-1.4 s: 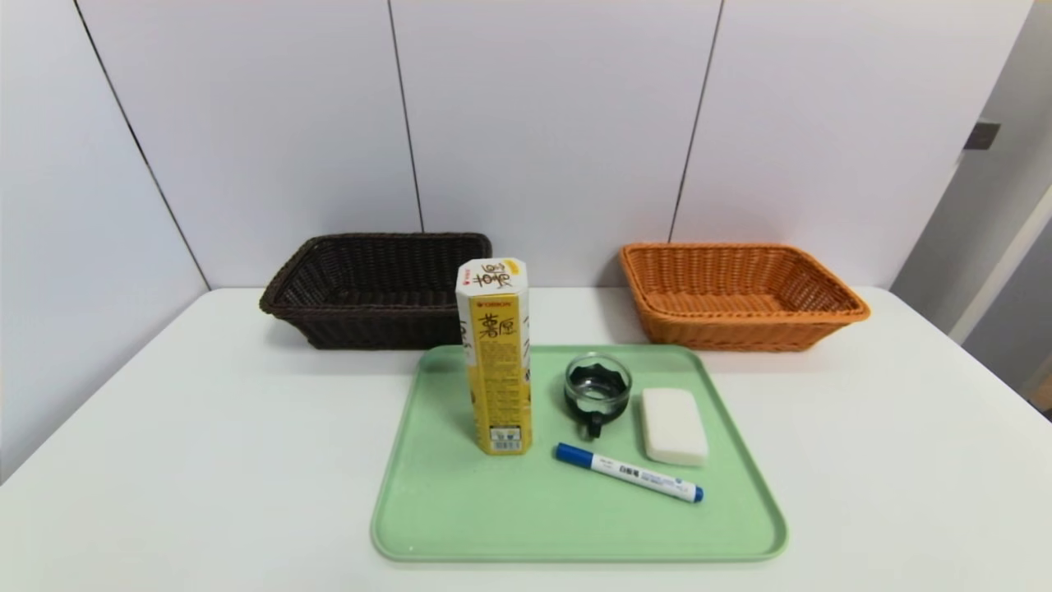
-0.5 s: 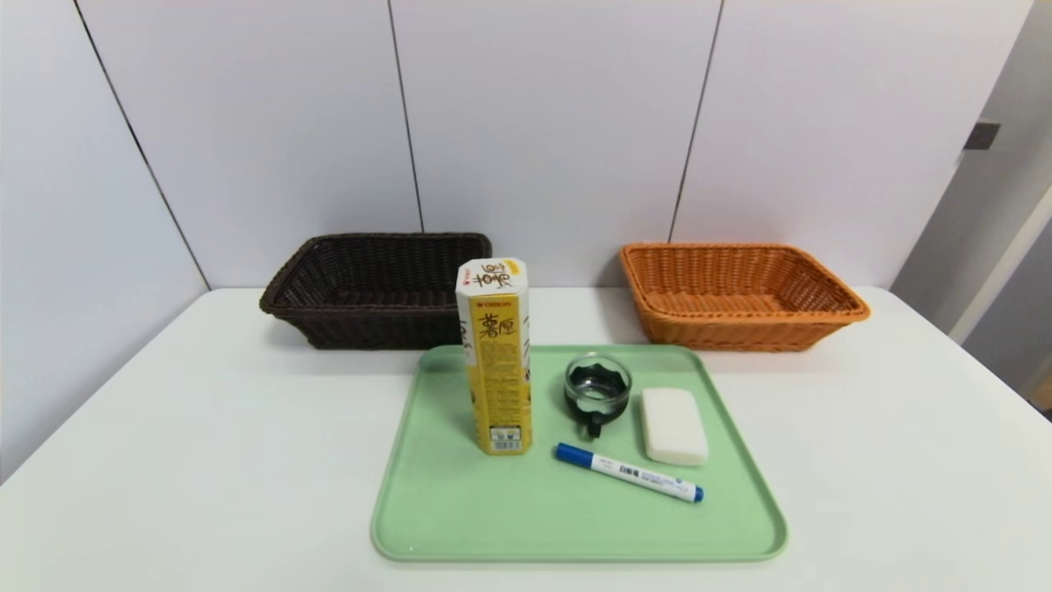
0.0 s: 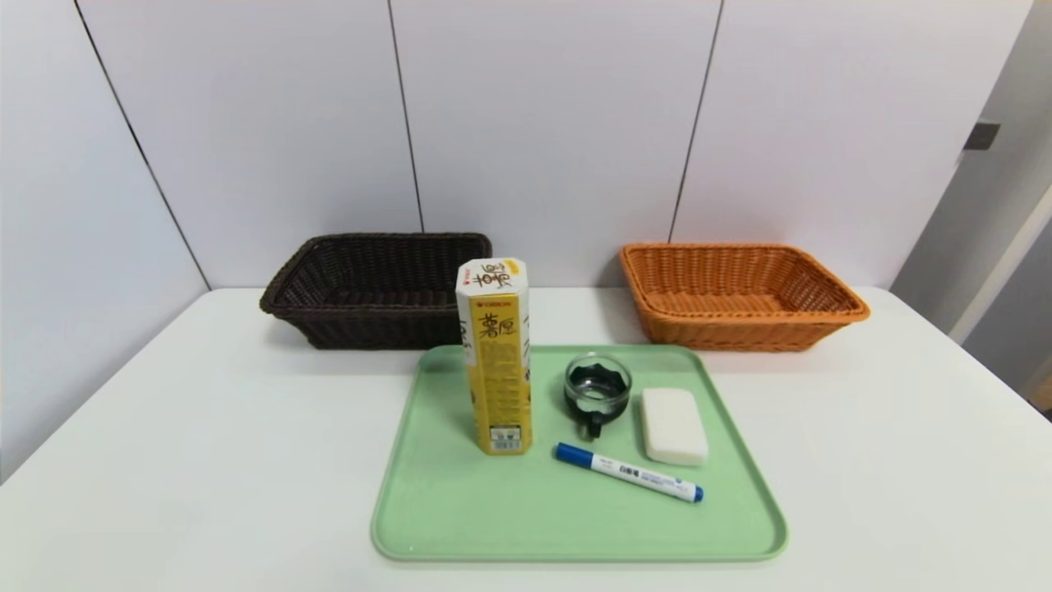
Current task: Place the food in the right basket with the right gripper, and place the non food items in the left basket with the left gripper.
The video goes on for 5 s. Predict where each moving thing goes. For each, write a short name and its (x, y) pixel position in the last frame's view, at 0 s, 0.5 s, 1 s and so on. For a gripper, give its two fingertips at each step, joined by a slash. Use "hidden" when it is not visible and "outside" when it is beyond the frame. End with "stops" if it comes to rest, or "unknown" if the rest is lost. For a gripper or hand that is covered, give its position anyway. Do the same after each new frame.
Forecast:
left gripper: outside outside (232, 429)/(151, 441) (248, 421)/(166, 430) (274, 407)/(191, 412) (286, 402)/(204, 399) (288, 403)/(209, 389) (290, 404)/(214, 380) (283, 405)/(204, 379) (277, 406)/(197, 381) (277, 409)/(195, 384)
right gripper: outside outside (929, 433)/(1029, 428) (909, 421)/(1007, 415) (876, 401)/(970, 393) (804, 384)/(892, 367) (707, 369)/(788, 336) (609, 354)/(684, 306) (518, 355)/(597, 295) (471, 353)/(555, 295) (451, 344)/(538, 295)

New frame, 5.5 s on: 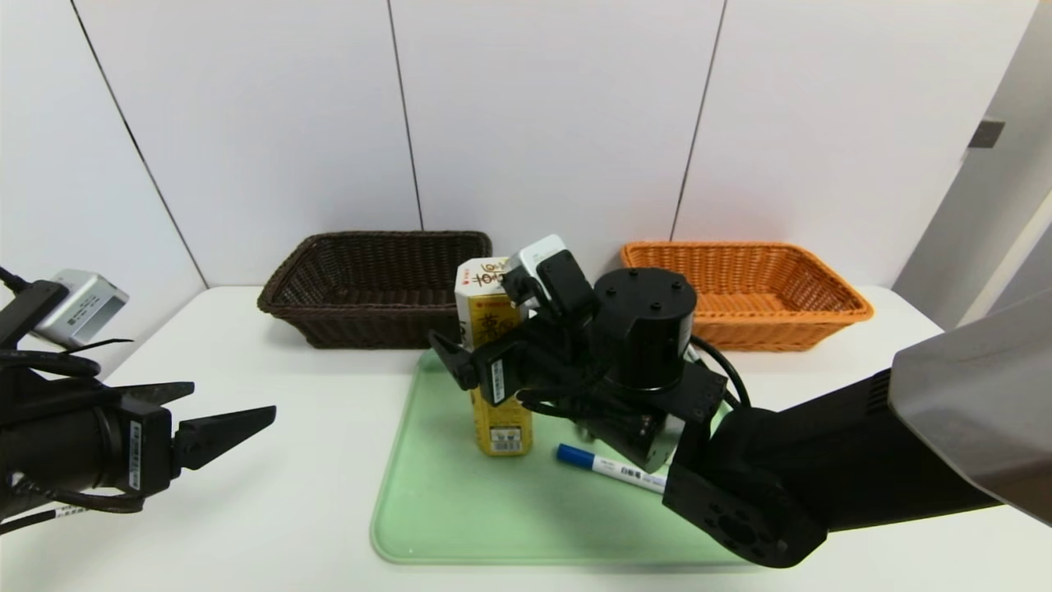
yellow chip box: (496, 355) (495, 341) (519, 288) (614, 186) (725, 168) (764, 193) (760, 219) (756, 239) (754, 246) stops
right gripper: (429, 334)/(519, 296) (455, 313)/(511, 291) (478, 257)/(537, 238) (578, 150)/(636, 141) (696, 134)/(749, 129) (737, 160)/(788, 156) (733, 188)/(783, 182) (729, 209)/(779, 202) (733, 217)/(789, 211) (753, 216)/(821, 211) (774, 216)/(853, 211)

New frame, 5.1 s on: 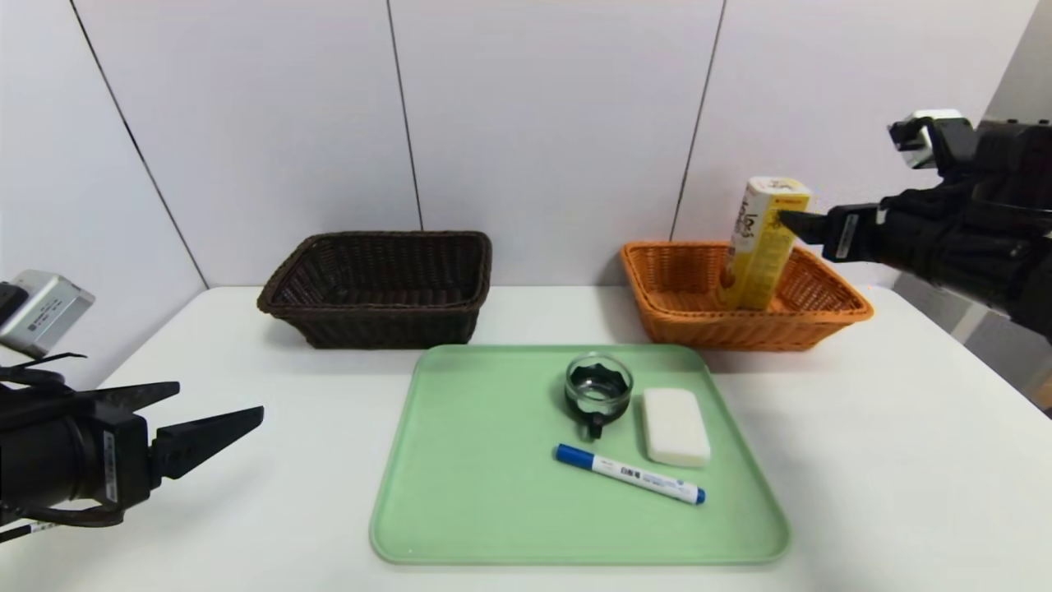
left gripper: (263, 413)/(179, 386) (264, 402)/(181, 377) (335, 384)/(252, 365) (423, 364)/(340, 353) (510, 360)/(414, 354) (566, 368)/(463, 360) (602, 377)/(501, 365) (605, 382)/(502, 376) (612, 392)/(514, 387) (595, 394)/(538, 391) (580, 394)/(555, 392)
right gripper: (779, 215)/(861, 211) (857, 270)/(938, 268) (902, 316)/(990, 315) (939, 360)/(1037, 360) (944, 375)/(1047, 372) (935, 382)/(1041, 373) (929, 391)/(1037, 377) (928, 393)/(1035, 378) (927, 398)/(1034, 383) stops

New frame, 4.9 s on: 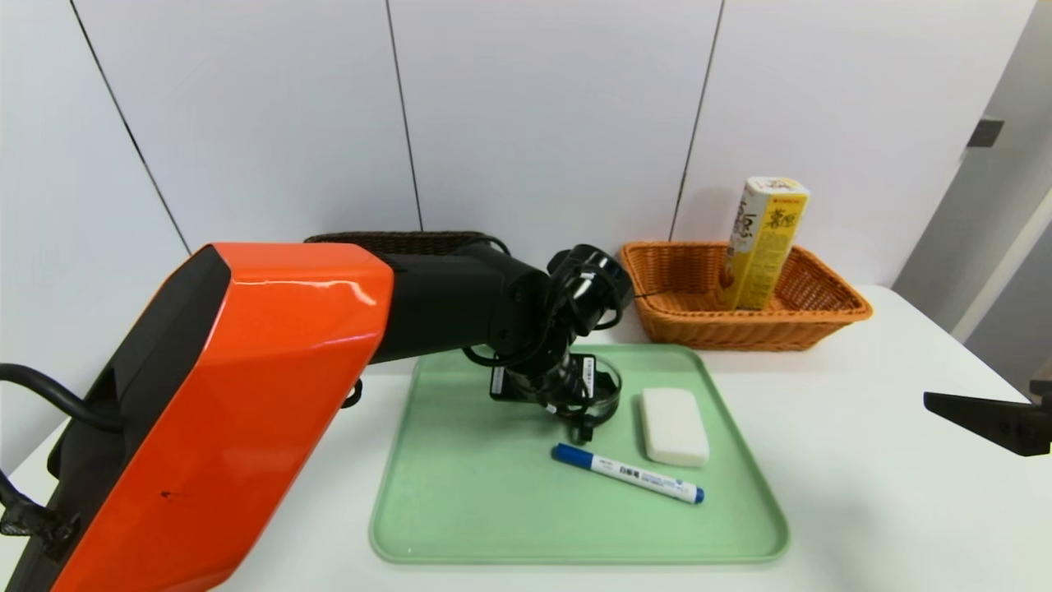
glass cup with black handle: (588, 393) (582, 387) (569, 361) (503, 283) (391, 244) (367, 258) (372, 273) (378, 289) (380, 294) hidden hidden
left gripper: (582, 396)/(556, 395) (573, 387)/(554, 385) (560, 360)/(541, 358) (493, 285)/(474, 285) (385, 250)/(367, 252) (362, 263)/(342, 264) (369, 255)/(323, 260) (376, 248)/(304, 255) (403, 217)/(315, 222) (462, 254)/(381, 239) (536, 342)/(472, 298)
right gripper: (924, 398)/(1029, 385) (924, 396)/(1031, 385) (925, 396)/(1032, 385) (926, 396)/(1032, 383) (929, 392)/(1035, 379) (934, 383)/(1042, 370) (937, 387)/(1038, 371) (939, 390)/(1034, 371) (944, 391)/(1036, 370) (951, 393)/(1042, 370) (958, 395)/(1046, 373)

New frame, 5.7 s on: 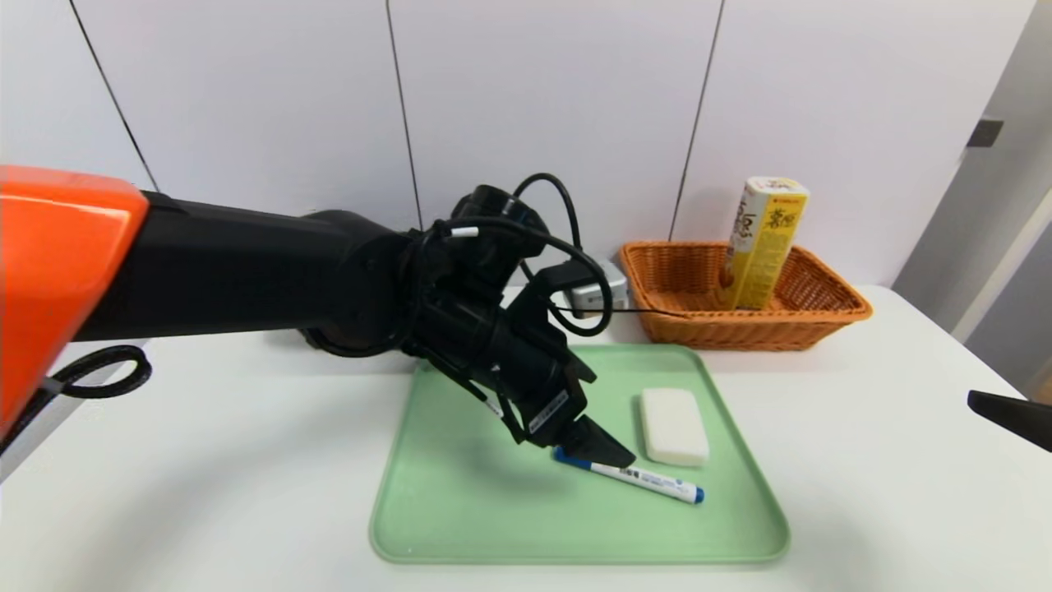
blue and white marker: (630, 474) (630, 474) (630, 474) (630, 474) (630, 474) (629, 478) (627, 487) (627, 476) (596, 385) (511, 312) (413, 255)
left gripper: (634, 460)/(595, 377) (647, 489)/(613, 400) (660, 518)/(631, 423) (668, 539)/(642, 441) (663, 544)/(640, 445) (658, 536)/(641, 456) (652, 513)/(644, 474) (651, 486)/(648, 467) (617, 394)/(613, 373) (534, 314)/(528, 297) (439, 250)/(432, 238)
right gripper: (968, 398)/(1050, 377) (967, 406)/(1050, 385) (966, 414)/(1050, 393) (965, 420)/(1050, 399) (965, 423)/(1050, 401) (968, 424)/(1050, 403) (975, 423)/(1050, 402) stops

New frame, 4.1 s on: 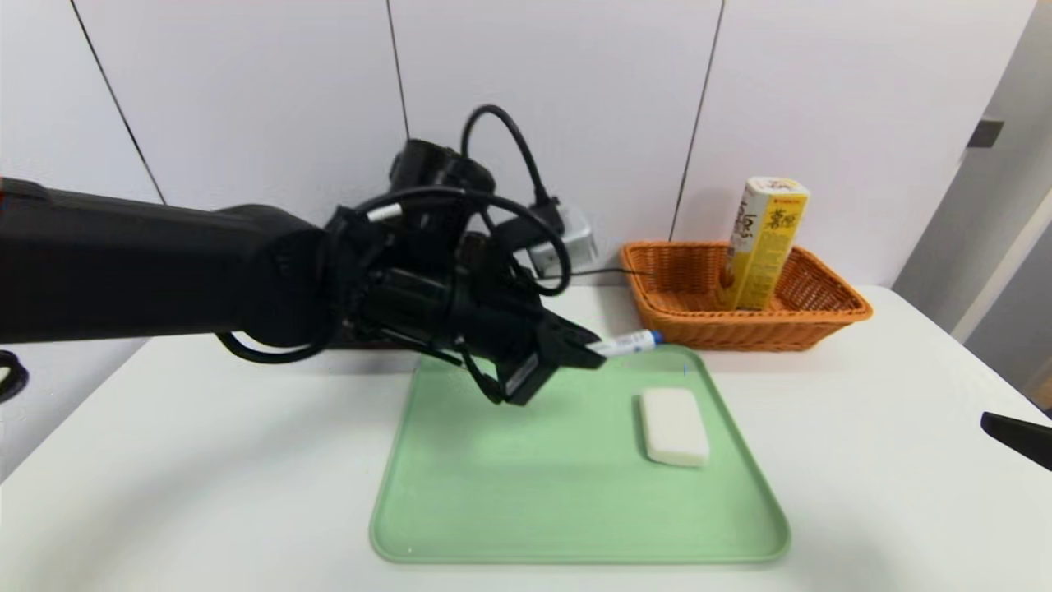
blue and white marker: (584, 354) (485, 297) (412, 259) (414, 272) (420, 299) (415, 308) (413, 307) (413, 307) hidden hidden (413, 307)
left gripper: (603, 362)/(598, 340) (508, 297)/(503, 282) (438, 255)/(432, 243) (440, 269)/(433, 257) (449, 285)/(425, 255) (454, 264)/(416, 232) (500, 265)/(441, 242) (567, 286)/(482, 272) (625, 331)/(531, 315) (671, 390)/(579, 365) (707, 421)/(618, 397)
right gripper: (981, 419)/(1050, 398) (979, 422)/(1050, 401) (979, 424)/(1050, 403) (980, 423)/(1050, 402) (979, 423)/(1050, 401) (979, 423)/(1050, 401) (980, 422)/(1050, 401) (981, 421)/(1050, 400) (984, 425)/(1050, 404) (987, 434)/(1050, 413) (987, 442)/(1050, 421)

